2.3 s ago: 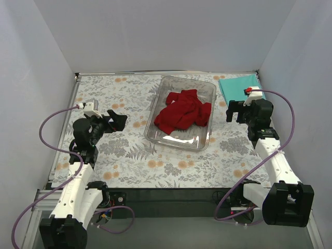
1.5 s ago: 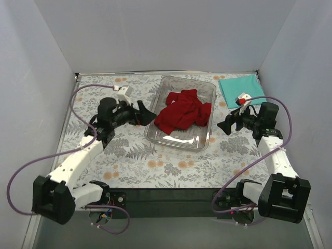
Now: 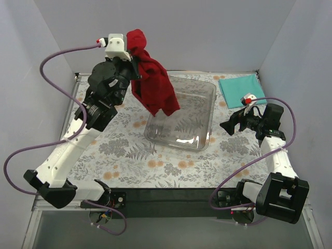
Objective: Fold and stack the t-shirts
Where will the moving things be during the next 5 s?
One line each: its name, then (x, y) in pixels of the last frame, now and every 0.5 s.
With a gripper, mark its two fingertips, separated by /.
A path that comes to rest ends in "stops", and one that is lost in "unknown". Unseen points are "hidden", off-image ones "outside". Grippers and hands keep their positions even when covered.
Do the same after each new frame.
red t-shirt: (152, 80) (138, 102) (136, 121) (135, 137) (132, 145) (133, 149) stops
clear plastic bin: (181, 113) (181, 113) (181, 113) (181, 113) (183, 114) (191, 112) (194, 104) (187, 100) (171, 93) (141, 82) (115, 82)
robot's left gripper: (135, 55)/(139, 55) (122, 74)/(125, 75) (120, 112)/(123, 111) (124, 133)/(130, 132) (118, 133)/(137, 129) (132, 130)/(150, 127) (150, 125)/(165, 122) (160, 117)/(164, 116) (146, 111)/(149, 111) (107, 96)/(110, 95) (85, 99)/(89, 99)
robot's right gripper: (220, 123)/(233, 113) (220, 124)/(233, 114) (218, 126)/(229, 119) (206, 114)/(220, 112) (206, 115)/(214, 115) (211, 108)/(212, 108) (220, 92)/(222, 92) (213, 93)/(214, 93) (200, 89)/(208, 91) (200, 101)/(209, 95) (217, 112)/(225, 107)

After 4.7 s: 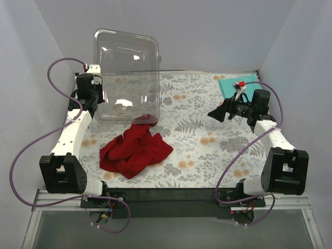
clear plastic bin: (127, 78) (107, 85) (109, 92) (109, 96) (110, 99) (110, 99) (110, 99) (106, 98) (99, 97) (91, 95) (90, 94)
robot's left gripper: (96, 95)/(99, 95) (79, 103)/(82, 103) (83, 111)/(86, 110) (83, 117)/(89, 116) (78, 103)/(91, 100) (126, 100)/(141, 95) (128, 101)/(141, 96) (121, 101)/(135, 101) (114, 101)/(125, 104) (106, 100)/(117, 103) (101, 91)/(120, 91)
robot's right gripper: (208, 113)/(216, 107) (217, 113)/(224, 108) (218, 114)/(223, 108) (218, 114)/(224, 108) (220, 113)/(225, 108) (220, 113)/(226, 108) (220, 113)/(226, 109) (221, 113)/(226, 109) (221, 113)/(227, 109) (222, 113)/(227, 109) (216, 116)/(223, 109)

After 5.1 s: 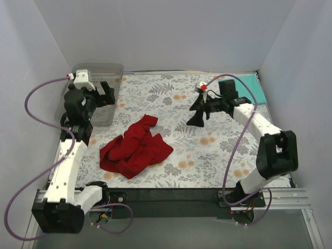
red t-shirt: (134, 149) (134, 149) (140, 146) (155, 143) (164, 143) (165, 142) (168, 116) (170, 115) (178, 140) (182, 144) (182, 144)
robot's left gripper: (93, 90)/(114, 89) (109, 117)/(127, 118) (118, 124)/(133, 122) (138, 128)/(151, 126) (161, 124)/(172, 125) (164, 119)/(166, 120) (134, 87)/(136, 88) (126, 81)/(128, 81) (157, 125)/(158, 126) (168, 148)/(174, 150) (146, 128)/(161, 132)
robot's right gripper: (187, 123)/(190, 110) (159, 142)/(163, 134) (162, 138)/(162, 138) (203, 139)/(203, 138) (208, 143)/(208, 142) (212, 139)/(212, 138) (239, 101)/(239, 100) (242, 96)/(243, 95) (234, 143)/(234, 142) (227, 147)/(232, 134) (187, 144)/(187, 133)

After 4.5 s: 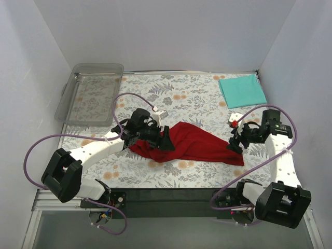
robot's left gripper: (168, 146)/(175, 149) (144, 129)/(159, 132) (120, 127)/(137, 125) (117, 128)/(134, 126) (135, 124)/(152, 122) (150, 120)/(160, 119) (158, 135)/(166, 134) (163, 144)/(170, 143) (162, 143)/(170, 145) (174, 145)/(180, 152) (177, 148)/(183, 154)
robot's right gripper: (225, 147)/(230, 134) (184, 142)/(184, 131) (149, 143)/(152, 133) (151, 132)/(151, 132) (172, 120)/(172, 119) (174, 134)/(174, 133) (176, 145)/(176, 144) (178, 154)/(178, 153) (191, 167)/(188, 157) (198, 154)/(198, 145) (199, 151)/(199, 142)

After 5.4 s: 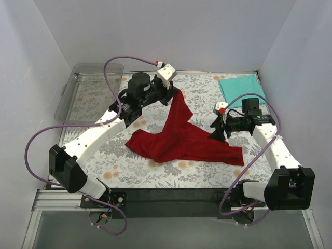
red t-shirt: (179, 139) (179, 139) (178, 139) (177, 139) (177, 140) (179, 143) (179, 144) (180, 145) (184, 149) stops
robot's left gripper: (178, 90)/(180, 91) (179, 76)/(180, 77) (152, 84)/(153, 86) (136, 101)/(138, 103) (132, 106)/(134, 107) (124, 120)/(126, 121) (126, 122)/(128, 124) (136, 124)/(137, 125) (138, 125)/(139, 126) stops
robot's right gripper: (207, 137)/(210, 127) (205, 128)/(208, 118) (226, 120)/(234, 114) (224, 150)/(227, 144) (218, 154)/(220, 149) (212, 139)/(217, 134) (213, 138)/(214, 137) (207, 135)/(208, 133) (211, 152)/(212, 144) (203, 146)/(205, 140) (198, 147)/(200, 144)

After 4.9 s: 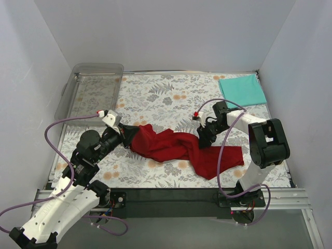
red t-shirt: (185, 150) (184, 148) (182, 145) (176, 129) (170, 114) (158, 104) (162, 111) (171, 128) stops
robot's left gripper: (138, 126)/(140, 127) (138, 126)/(140, 127) (135, 124)/(137, 125) (133, 121)/(135, 122) (105, 74)/(108, 75) (56, 52)/(60, 53) outside (120, 33)/(123, 33) (135, 68)/(137, 68) (137, 68)/(139, 68) (139, 68)/(147, 68)
robot's right gripper: (198, 148)/(200, 144) (200, 137)/(200, 136) (205, 123)/(205, 122) (210, 142)/(210, 140) (232, 66)/(233, 64) (287, 26)/(290, 24) (325, 14)/(329, 12) (235, 74)/(236, 73) (222, 89)/(223, 89) (222, 79)/(223, 79) (224, 83)/(229, 80)

